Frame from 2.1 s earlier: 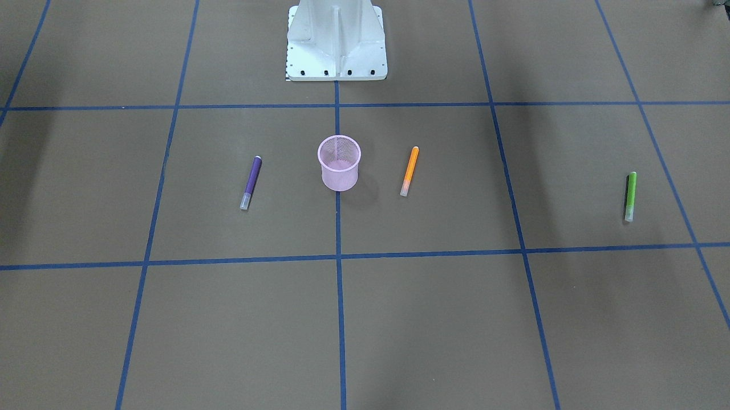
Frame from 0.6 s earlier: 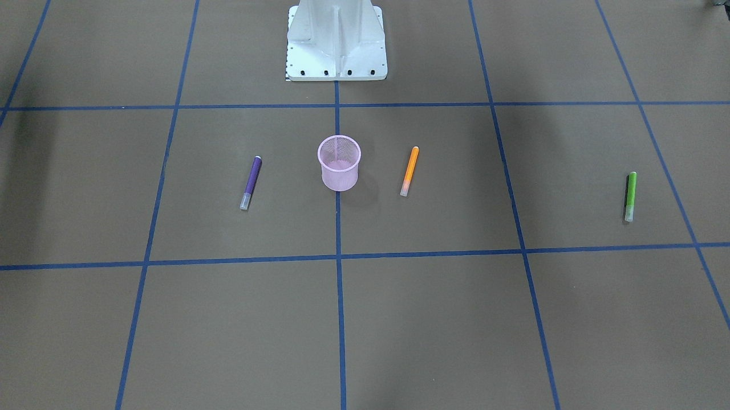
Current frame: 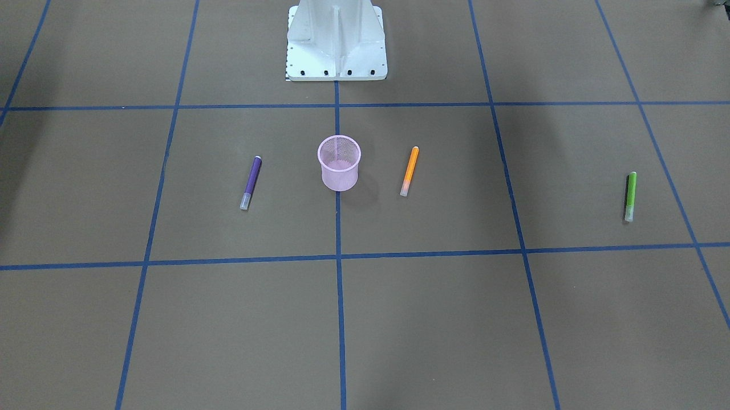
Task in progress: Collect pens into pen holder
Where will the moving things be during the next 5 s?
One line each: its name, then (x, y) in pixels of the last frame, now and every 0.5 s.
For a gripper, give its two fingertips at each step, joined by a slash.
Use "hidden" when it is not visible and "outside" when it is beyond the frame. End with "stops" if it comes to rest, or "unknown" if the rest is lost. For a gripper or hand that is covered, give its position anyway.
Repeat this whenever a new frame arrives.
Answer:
yellow pen: hidden hidden hidden hidden hidden hidden hidden hidden hidden (161, 210) (219, 191)
robot's left gripper: outside outside outside outside outside outside outside outside outside (728, 165)/(683, 139) (724, 166)/(680, 140)
robot's right gripper: outside outside outside outside outside outside outside outside (44, 224)/(35, 230) (159, 213)/(152, 220) (292, 175)/(286, 181)

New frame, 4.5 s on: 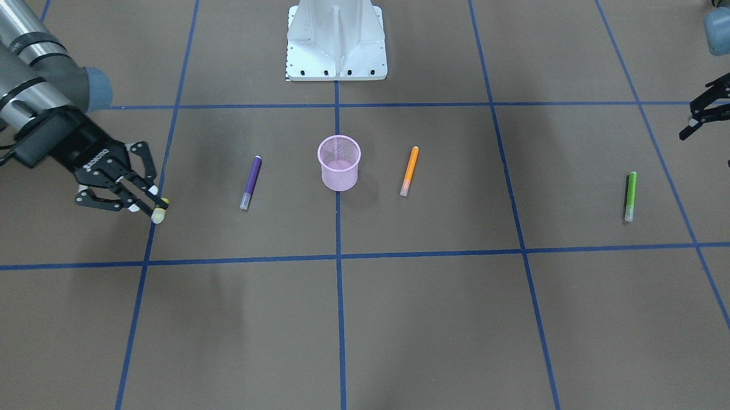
yellow pen: (161, 210) (223, 189) (286, 169) (338, 154) (340, 162) stops
robot's left gripper: (727, 165)/(682, 139) (724, 166)/(680, 140) (723, 167)/(679, 141) (723, 168)/(679, 142) (723, 168)/(679, 142) (716, 173)/(674, 149) (704, 195)/(665, 173) (680, 214)/(641, 198) (661, 218)/(624, 203) (647, 216)/(621, 205) (641, 209)/(624, 202)
robot's right gripper: (169, 211)/(161, 218) (300, 172)/(293, 178) (335, 150)/(329, 155) (345, 141)/(327, 154) (355, 126)/(319, 153) (309, 169)/(265, 196) (193, 206)/(140, 224) (80, 222)/(22, 233) (29, 224)/outside stops

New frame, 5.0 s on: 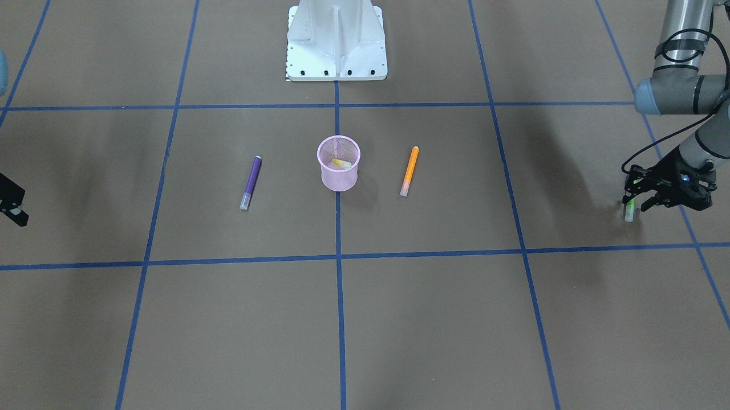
green pen: (631, 196) (627, 199) (624, 201) (586, 196) (507, 181) (443, 167) (396, 154) (349, 141) (333, 144) (334, 155) (334, 162)
robot's left gripper: (641, 209)/(624, 202) (637, 207)/(623, 201) (631, 206)/(624, 203) (605, 210)/(599, 204) (519, 195)/(513, 187) (406, 164)/(401, 156) (345, 139)/(341, 131) (332, 138)/(328, 131) (329, 147)/(325, 138) (346, 165)/(324, 127) (355, 161)/(331, 124)

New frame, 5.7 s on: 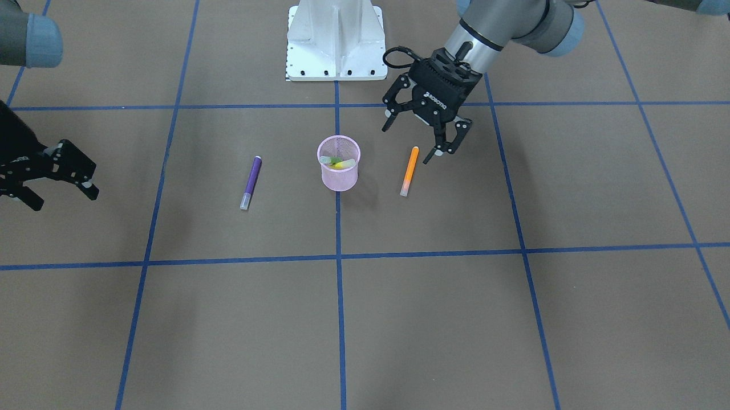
purple pen: (251, 182) (251, 182) (251, 182) (251, 182) (251, 182) (251, 182) (250, 184) (248, 186) (252, 188) (269, 186) (303, 168)
robot's left gripper: (423, 161)/(387, 131) (484, 164)/(442, 139) (490, 161)/(448, 137) (489, 157)/(446, 132) (487, 155)/(444, 129) (487, 155)/(444, 129) (487, 155)/(444, 130) (487, 155)/(443, 130) (485, 157)/(443, 132) (480, 163)/(439, 138) (480, 169)/(440, 145)
robot's right gripper: (96, 198)/(43, 208) (162, 185)/(114, 191) (219, 185)/(175, 187) (255, 185)/(215, 181) (259, 188)/(224, 183) (262, 185)/(239, 182) (258, 187)/(240, 185) (253, 187)/(246, 187) (252, 193)/(244, 193) (279, 188)/(271, 189) (327, 166)/(319, 168)

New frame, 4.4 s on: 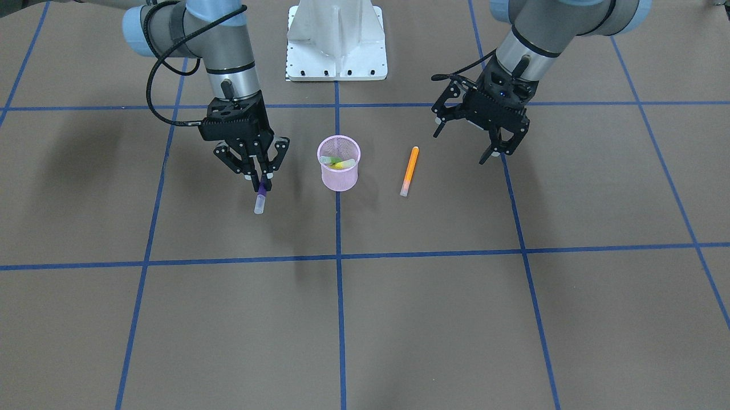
purple pen: (262, 190) (296, 172) (330, 153) (338, 147) stops
robot's left gripper: (480, 161)/(439, 136) (480, 168)/(439, 144) (482, 170)/(441, 147) (481, 171)/(441, 147) (481, 170)/(440, 147) (479, 170)/(439, 147) (466, 169)/(427, 151) (446, 169)/(409, 157) (424, 169)/(404, 162) (416, 180)/(399, 173) (416, 181)/(402, 176)
robot's right gripper: (269, 191)/(261, 192) (319, 168)/(311, 170) (345, 166)/(337, 168) (351, 162)/(334, 165) (364, 150)/(322, 159) (358, 162)/(313, 172) (300, 201)/(252, 207) (171, 233)/(115, 242) (61, 242)/outside (20, 242)/outside (17, 242)/outside

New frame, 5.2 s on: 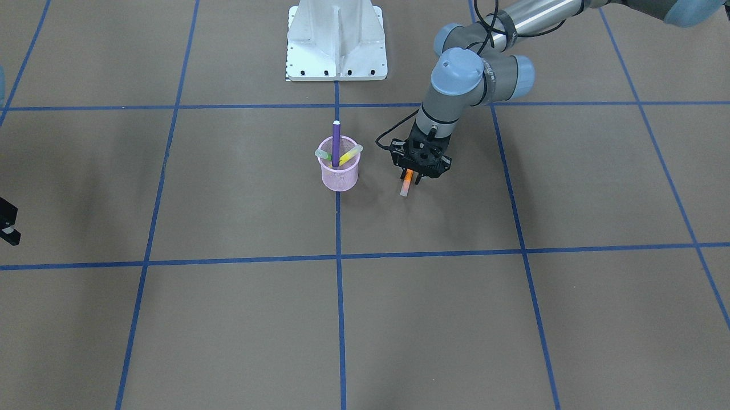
yellow pen: (347, 157) (347, 157) (347, 157) (347, 157) (347, 157) (347, 157) (347, 157) (347, 151) (348, 144) stops
green pen: (331, 158) (331, 158) (331, 158) (331, 158) (331, 158) (331, 158) (331, 158) (336, 156) (342, 153) stops
orange pen: (409, 172) (397, 164) (384, 156) (367, 152) (347, 150) (327, 147) (327, 142) (326, 138) (323, 134) (332, 134) (343, 135)
robot's left gripper: (417, 182)/(403, 177) (413, 181)/(406, 178) (393, 168)/(386, 165) (339, 148)/(333, 142) (320, 153)/(315, 145) (321, 152)/(317, 145) (325, 148)/(322, 141) (319, 140)/(316, 132) (318, 138)/(315, 130) (322, 144)/(314, 126) (332, 152)/(314, 113)

